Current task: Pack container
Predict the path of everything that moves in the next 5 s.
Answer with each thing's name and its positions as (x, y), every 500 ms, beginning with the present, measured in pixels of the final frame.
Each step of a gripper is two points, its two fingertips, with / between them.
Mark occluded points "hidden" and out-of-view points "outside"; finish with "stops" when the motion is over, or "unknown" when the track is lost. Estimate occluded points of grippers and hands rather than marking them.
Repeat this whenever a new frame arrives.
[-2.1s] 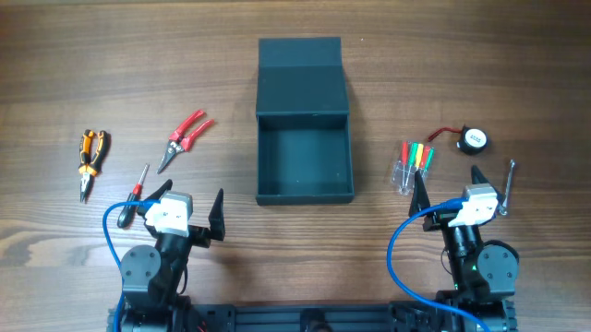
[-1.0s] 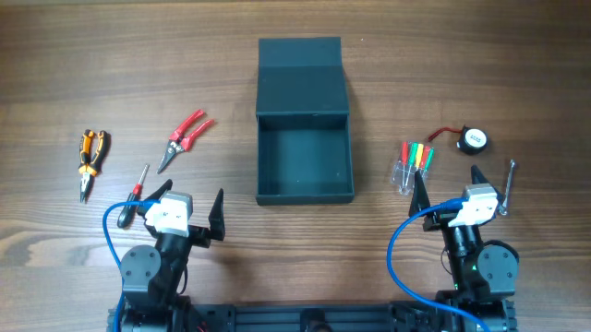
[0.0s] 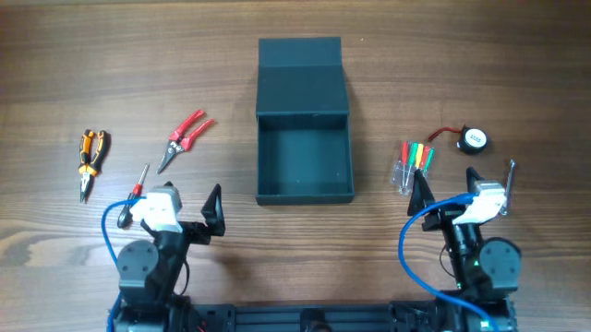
robot's left gripper: (171, 183)/(217, 186) (163, 159)/(210, 149) (167, 162)/(213, 151) stops
robot's right gripper: (419, 172)/(466, 169) (429, 158)/(480, 169) (426, 121)/(474, 140) (408, 117)/(452, 129) (399, 148)/(441, 155) (394, 153)/(435, 159) (394, 158)/(434, 165) (396, 156)/(435, 166) (396, 158)/(436, 168) (401, 162)/(440, 172) (402, 164)/(442, 174)

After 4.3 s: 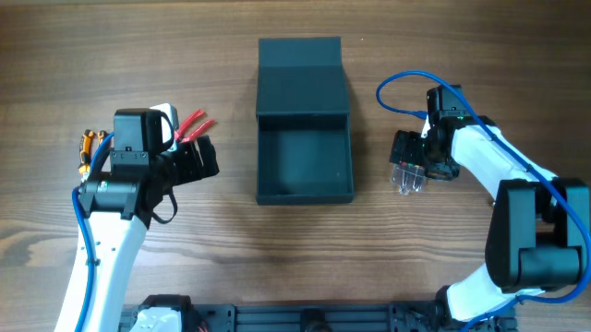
clear pack of colored screwdrivers: (412, 167) (415, 168) (418, 170) (420, 171) (420, 171) (424, 167) (392, 139) (339, 135) (316, 146) (306, 148) (307, 146)
robot's right gripper: (397, 158)/(436, 168) (402, 164)/(443, 175) (404, 164)/(440, 173) (409, 164)/(436, 172) (409, 164)/(436, 172) (411, 168)/(439, 176) (389, 125)/(421, 123) (311, 157)/(321, 124) (302, 162)/(303, 130) (296, 168)/(296, 140) (298, 161)/(298, 132)

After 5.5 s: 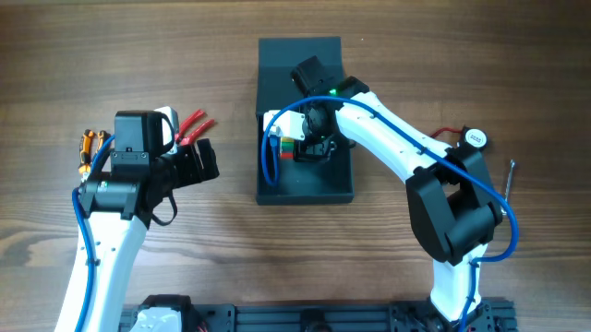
robot's right gripper: (298, 160)/(299, 132) (298, 165)/(299, 128) (296, 152)/(309, 114) (478, 59)/(534, 75) (484, 104)/(523, 129) (453, 125)/(491, 147) (452, 123)/(489, 143) (448, 127)/(485, 147) (446, 130)/(482, 149) (450, 132)/(481, 148) (454, 133)/(478, 146)

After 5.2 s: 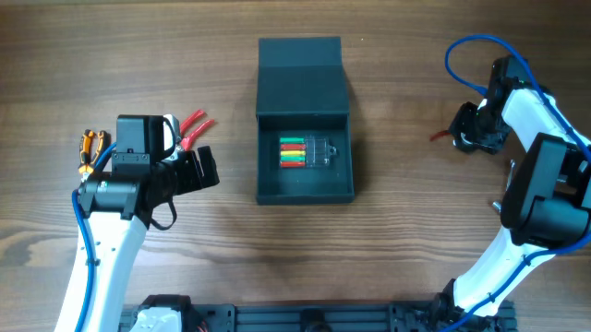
black tape measure with red strap: (466, 139) (465, 138) hidden hidden hidden hidden (314, 173) stops
robot's right gripper: (455, 134)/(477, 145) (456, 134)/(475, 144) (456, 136)/(475, 145) (442, 109)/(465, 113) (319, 154)/(331, 132) (305, 175)/(313, 153) (306, 181)/(313, 161) (305, 184)/(314, 157) (305, 170)/(323, 138) (454, 66)/(515, 73) (529, 139)/(575, 169)

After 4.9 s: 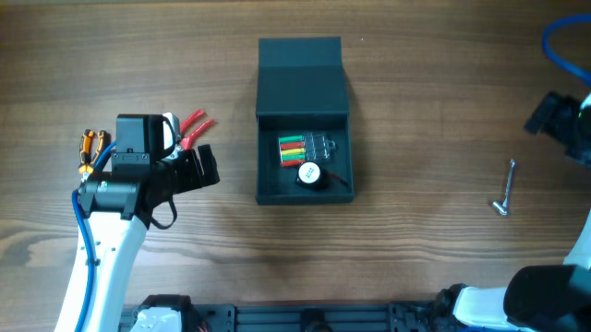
small metal socket wrench: (506, 189) (506, 189) (506, 189) (506, 189) (506, 189) (506, 189) (504, 187) (490, 180) (451, 105) (332, 133) (318, 155)
robot's right gripper: (532, 132)/(580, 162) (501, 163)/(542, 188) (495, 171)/(533, 194) (485, 179)/(521, 201) (488, 177)/(518, 195) (501, 181)/(508, 185) (504, 183)/(505, 183) (498, 182)/(498, 182) (439, 91)/(440, 91) (312, 129)/(313, 128) (304, 157)/(304, 156)

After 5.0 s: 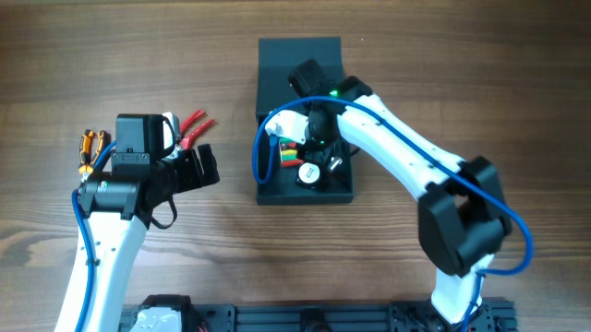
robot's left gripper: (168, 174)/(214, 162) (168, 173)/(214, 161) (168, 173)/(214, 162) (140, 118)/(195, 119) (170, 116)/(209, 134) (171, 113)/(208, 131) (171, 119)/(207, 134) (174, 126)/(209, 141) (179, 133)/(203, 144) (182, 135)/(201, 144) (185, 136)/(198, 142)
robot's right gripper: (304, 157)/(304, 156) (301, 174)/(306, 151) (290, 131)/(304, 101) (435, 27)/(499, 20) (459, 38)/(519, 42) (463, 41)/(524, 45) stops

